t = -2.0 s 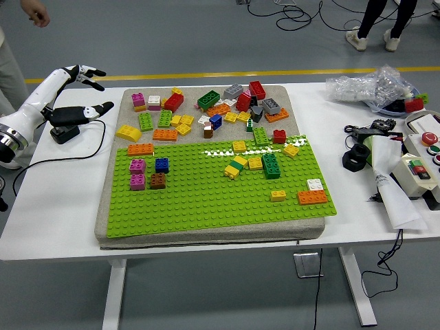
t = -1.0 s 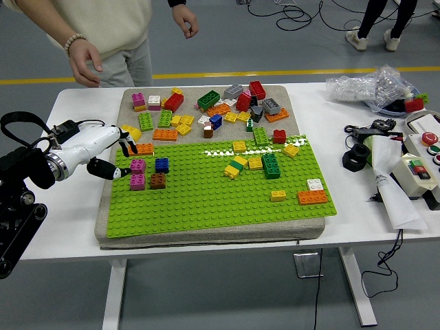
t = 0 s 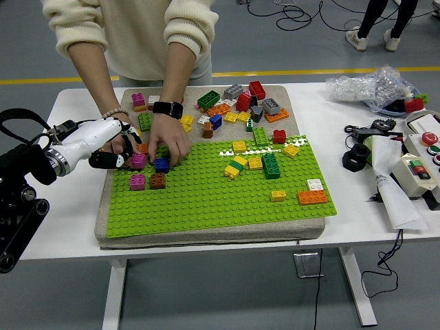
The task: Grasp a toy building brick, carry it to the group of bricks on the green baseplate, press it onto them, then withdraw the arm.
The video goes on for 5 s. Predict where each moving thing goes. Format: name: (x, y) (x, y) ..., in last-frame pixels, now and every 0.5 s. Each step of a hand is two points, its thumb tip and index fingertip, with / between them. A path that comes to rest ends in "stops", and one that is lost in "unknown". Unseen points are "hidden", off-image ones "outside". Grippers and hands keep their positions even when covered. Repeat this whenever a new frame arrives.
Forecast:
pink square brick: (137, 181) (137, 181) (137, 181) (137, 181) (137, 181) (137, 181) (138, 180) (140, 178) (140, 176) (138, 171) (136, 170)
white and black robot hand: (129, 157)/(131, 151) (136, 175)/(136, 164) (137, 186)/(139, 171) (137, 190)/(138, 171) (136, 190)/(135, 171) (134, 190)/(133, 173) (136, 187)/(139, 171) (137, 185)/(142, 169) (137, 183)/(141, 168) (136, 178)/(138, 163) (132, 178)/(135, 163)
human hand on the left: (137, 151)/(131, 164) (141, 148)/(133, 164) (105, 115)/(101, 124) (102, 72)/(105, 76) (111, 29)/(109, 32) outside outside outside outside outside outside
human hand on the right: (152, 161)/(172, 165) (155, 153)/(175, 159) (199, 85)/(206, 84) (262, 47)/(263, 49) outside outside outside outside outside outside outside

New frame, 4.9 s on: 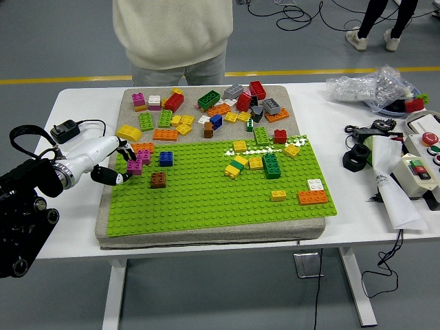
pink square brick: (135, 166) (139, 183) (147, 197) (152, 202) (154, 206) (153, 208) stops
white and black robot hand: (131, 175)/(134, 159) (136, 191)/(140, 175) (145, 205)/(148, 189) (149, 211)/(152, 194) (151, 214)/(154, 198) (151, 215)/(153, 199) (149, 216)/(152, 199) (147, 217)/(146, 200) (149, 222)/(148, 198) (148, 218)/(147, 190) (147, 221)/(142, 197)

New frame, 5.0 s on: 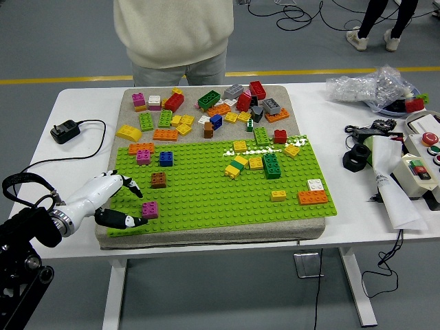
white and black robot hand: (147, 221)/(142, 197) (156, 228)/(147, 206) (159, 229)/(150, 207) (160, 229)/(151, 208) (163, 230)/(154, 208) (164, 228)/(155, 207) (164, 229)/(153, 208) (163, 229)/(153, 208) (163, 230)/(153, 208) (163, 207)/(153, 182) (155, 183)/(149, 148)

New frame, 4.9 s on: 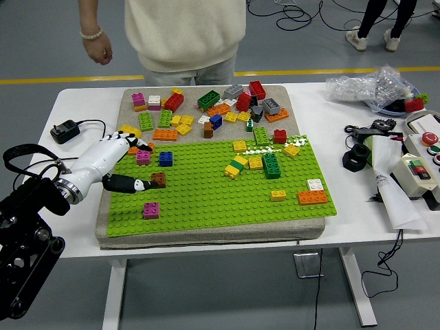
pink square brick: (143, 157) (143, 157) (142, 158) (140, 159) (135, 164) stops
white and black robot hand: (158, 184)/(151, 150) (144, 178)/(140, 141) (148, 181)/(146, 154) (151, 183)/(152, 165) (156, 184)/(157, 165) (159, 186)/(160, 167) (159, 188)/(160, 170) (160, 188)/(161, 171) (161, 184)/(165, 168) (161, 184)/(165, 168) (163, 193)/(167, 176)
human hand on the left: (110, 58)/(105, 63) (140, 133)/(133, 141) (145, 143)/(136, 149) (148, 151)/(137, 156) (142, 156)/(130, 160) (125, 141)/(115, 147) outside outside outside outside outside

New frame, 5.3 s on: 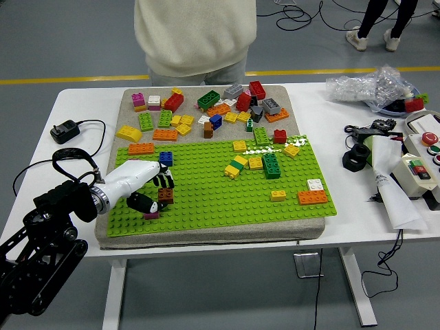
brown square brick: (166, 196) (173, 203) (172, 204) (168, 208) (167, 208) (165, 209) stops
white and black robot hand: (166, 204)/(171, 188) (173, 212)/(177, 195) (173, 213)/(177, 196) (169, 215)/(173, 199) (169, 217)/(172, 199) (167, 217)/(170, 200) (166, 215)/(169, 199) (166, 217)/(170, 200) (164, 218)/(162, 200) (165, 217)/(163, 198) (167, 215)/(165, 193)
human hand on the left: outside outside outside outside outside outside outside (120, 134)/(115, 149) (129, 140)/(124, 155) (137, 139)/(124, 156) (140, 139)/(124, 155)
human hand on the right: outside outside outside outside outside outside outside (290, 66)/(296, 72) (280, 108)/(294, 122) (267, 119)/(287, 136) (266, 120)/(286, 135)

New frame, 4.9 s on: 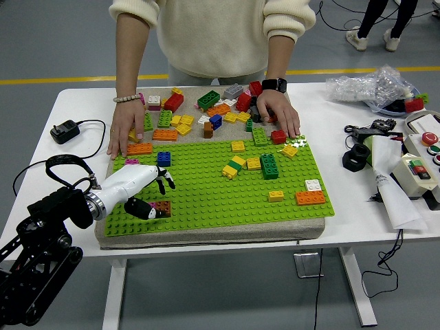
pink square brick: (131, 166) (131, 166) (131, 166) (131, 166) (131, 166) (131, 166) (132, 166) (133, 166) (144, 175) stops
blue square brick: (164, 159) (164, 159) (164, 159) (164, 159) (164, 159) (164, 159) (164, 159) (164, 159) (164, 159) (164, 159) (175, 166)
white and black robot hand: (166, 214)/(164, 194) (174, 220)/(168, 190) (176, 224)/(167, 197) (174, 229)/(165, 203) (173, 232)/(164, 207) (173, 233)/(165, 208) (174, 229)/(164, 206) (173, 221)/(162, 199) (164, 188)/(152, 165) (147, 171)/(135, 145) (148, 181)/(146, 154)
human hand on the left: (140, 139)/(124, 155) (141, 139)/(124, 155) (140, 139)/(124, 155) (140, 138)/(124, 155) (140, 138)/(124, 155) (140, 138)/(125, 156) (144, 139)/(130, 158) (155, 140)/(142, 162) (165, 144)/(151, 167) (185, 129)/(173, 155) (199, 135)/(185, 162)

